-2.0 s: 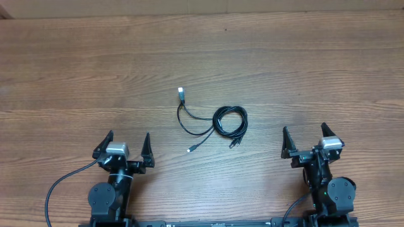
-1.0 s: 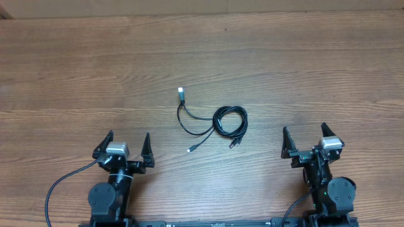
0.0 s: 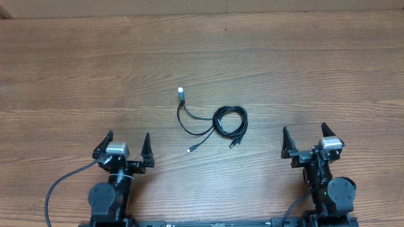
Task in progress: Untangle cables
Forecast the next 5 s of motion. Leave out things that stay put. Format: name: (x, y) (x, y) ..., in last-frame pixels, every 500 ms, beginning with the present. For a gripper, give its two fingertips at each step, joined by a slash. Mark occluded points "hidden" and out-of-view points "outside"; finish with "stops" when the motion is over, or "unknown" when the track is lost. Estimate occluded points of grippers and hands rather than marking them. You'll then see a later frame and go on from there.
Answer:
short black cable: (215, 126) (215, 126) (215, 126) (215, 126) (215, 126) (215, 126) (213, 125) (212, 124) (208, 113) (205, 103) (205, 103)
black USB cable: (220, 119) (220, 119) (220, 119) (220, 119) (220, 119) (220, 119) (218, 120) (217, 121) (212, 112) (207, 104) (207, 106)
thin black cable: (230, 124) (230, 124) (230, 124) (230, 124) (230, 124) (230, 124) (227, 125) (224, 126) (217, 116) (209, 107) (209, 109)
robot's left gripper: (114, 132)/(147, 134) (109, 132)/(143, 133) (109, 126)/(145, 130) (141, 99)/(173, 105) (211, 104)/(231, 106) (209, 126)/(223, 120) (216, 131)/(226, 124) (217, 131)/(217, 130) (196, 100)/(197, 100) stops
robot's right gripper: (286, 128)/(321, 124) (286, 128)/(321, 124) (286, 128)/(321, 124) (286, 128)/(321, 124) (286, 128)/(321, 124) (286, 128)/(321, 124) (286, 128)/(321, 124) (286, 128)/(321, 124) (286, 128)/(321, 124) (286, 128)/(321, 124) (278, 132)/(308, 124)

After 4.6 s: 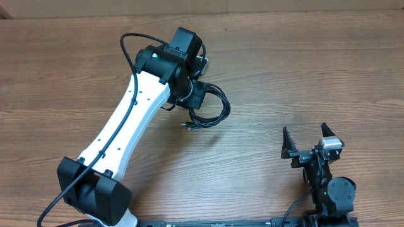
short black cable: (205, 103) (205, 103) (206, 103) (208, 107) (206, 108) (205, 106) (202, 99) (196, 94) (195, 99) (202, 107) (206, 104)
black USB cable: (206, 105) (207, 106) (208, 106) (210, 110) (206, 111) (206, 107) (201, 99) (194, 93) (194, 99) (202, 107) (206, 104)
thin black cable: (208, 108) (209, 109) (209, 110) (212, 115) (207, 116) (205, 111) (200, 100) (193, 93) (193, 99) (201, 107) (206, 103)
robot's left gripper: (194, 102)/(194, 102) (195, 102)/(195, 102) (197, 103)/(197, 103) (202, 108)/(202, 108) (197, 108)/(197, 108) (199, 101)/(199, 101) (192, 90)/(192, 90) (168, 82)/(168, 82) (180, 86)/(181, 86) (194, 88)/(194, 88) (193, 88)/(193, 88)
robot's right gripper: (286, 128)/(321, 124) (271, 136)/(297, 126) (261, 144)/(277, 135) (247, 120)/(252, 114) (222, 122)/(225, 119) (220, 121)/(220, 121) (213, 124)/(213, 124) (248, 110)/(249, 111) (238, 93)/(245, 88) (213, 102)/(221, 98) (233, 111)/(233, 111)

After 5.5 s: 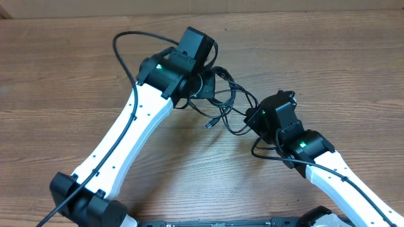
short black cable: (222, 101) (210, 96) (202, 92) (205, 94) (201, 91) (205, 92) (212, 96) (217, 98) (221, 105) stops
black USB cable: (226, 101) (217, 95) (210, 91) (212, 94) (212, 91) (215, 90) (221, 94) (224, 96) stops
thin black cable: (225, 100) (212, 94) (204, 90) (207, 93) (203, 89) (207, 89) (218, 94) (221, 95) (221, 97) stops
robot's left gripper: (201, 85)/(201, 85) (169, 68)/(169, 68) (193, 78)/(194, 78) (198, 80)/(198, 80) (177, 73)/(178, 73) (193, 80)/(193, 80) (203, 90)/(203, 90) (192, 101)/(207, 96) (196, 87)/(207, 80) (190, 71)/(197, 65) (207, 84)/(214, 78)
robot's right gripper: (253, 115)/(253, 115) (259, 117)/(265, 122) (219, 105)/(235, 102) (219, 118)/(219, 118) (241, 99)/(253, 104) (230, 89)/(242, 103) (220, 91)/(220, 91) (223, 88)/(223, 88) (223, 91)/(223, 91) stops

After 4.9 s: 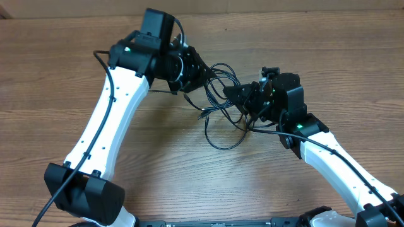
short black cable: (222, 107) (223, 108) (228, 113) (236, 123) (236, 127) (228, 125) (208, 104) (184, 92) (162, 81) (178, 77) (178, 77)
black USB cable: (225, 98) (227, 98) (234, 100) (243, 105) (244, 110) (244, 112) (256, 116) (265, 114) (252, 111) stops
thin black cable: (223, 98) (225, 99) (230, 102) (238, 108) (239, 113) (238, 117) (252, 122) (260, 121) (246, 115) stops
robot's left gripper: (207, 80)/(213, 74) (217, 83)/(217, 83) (189, 41)/(189, 41) (179, 66)/(190, 57) (210, 91)/(221, 89) (196, 94)/(196, 94) (142, 50)/(143, 50) (97, 63)/(97, 63) (110, 37)/(110, 37) (134, 41)/(135, 41) (134, 41)/(135, 41)
robot's right gripper: (226, 91)/(226, 91) (225, 92)/(225, 92) (251, 116)/(251, 116) (251, 110)/(251, 110) (246, 112)/(246, 112) (244, 116)/(244, 116) (268, 130)/(268, 130) (292, 124)/(293, 125) (252, 100)/(272, 113) (227, 103)/(244, 105) (225, 105)/(239, 105)

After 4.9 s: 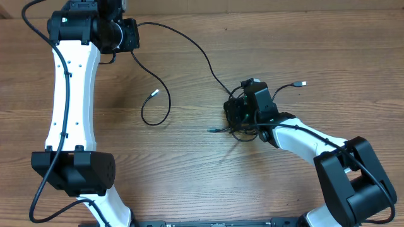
short black cable: (178, 77) (178, 77) (178, 77) (170, 69) (138, 56) (88, 36) (61, 36) (54, 43) (47, 44) (42, 44) (42, 44)
black USB cable: (252, 110) (250, 110) (250, 110) (259, 103) (294, 126) (303, 134) (301, 134) (302, 134) stops
thin black cable: (244, 115) (242, 115) (242, 115) (252, 106) (291, 127) (300, 134) (299, 134) (299, 134) (299, 133) stops
robot's left gripper: (134, 41)/(135, 41) (134, 41)/(135, 41) (134, 42)/(135, 42) (131, 43)/(131, 43) (88, 29)/(88, 29) outside (13, 28)/(13, 28) (20, 75)/(42, 53) (112, 34)/(139, 21) (256, 74)/(276, 97) (284, 100)/(297, 123)
robot's right gripper: (226, 105)/(241, 106) (218, 116)/(230, 114) (223, 116)/(229, 115) (251, 76)/(251, 76) (296, 116)/(296, 116) (283, 117)/(288, 119) (261, 112)/(284, 126) (260, 111)/(282, 124) (295, 89)/(324, 107) (362, 98)/(383, 131) (356, 97)/(377, 129)

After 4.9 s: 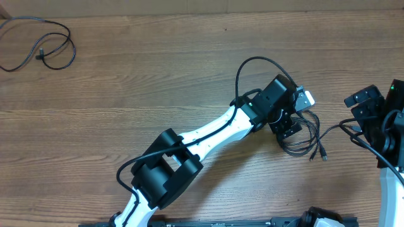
black USB cable: (305, 131) (295, 129) (250, 117) (215, 108) (215, 107) (215, 107) (215, 107) (215, 107) (215, 107) (218, 100) (213, 78)
thin black cable: (299, 132) (286, 128) (242, 116) (208, 107) (207, 106) (207, 106) (207, 106) (207, 106) (207, 106) (208, 105) (210, 103)
robot's left gripper: (285, 101)/(298, 126) (280, 116)/(280, 117) (192, 78)/(192, 78) (198, 86)/(218, 99) (199, 95)/(213, 106) (201, 103)/(210, 112) (203, 104)/(213, 114) (205, 110)/(212, 116) (209, 109)/(214, 115) (208, 110)/(208, 110) (215, 57)/(215, 57)
robot's right gripper: (357, 97)/(378, 129) (356, 98)/(377, 130) (328, 98)/(349, 126) (292, 97)/(316, 120) (287, 95)/(311, 117) (287, 95)/(311, 117) (287, 94)/(311, 116) (287, 92)/(311, 114) (287, 92)/(311, 114) (286, 93)/(300, 107) (242, 93)/(257, 107)

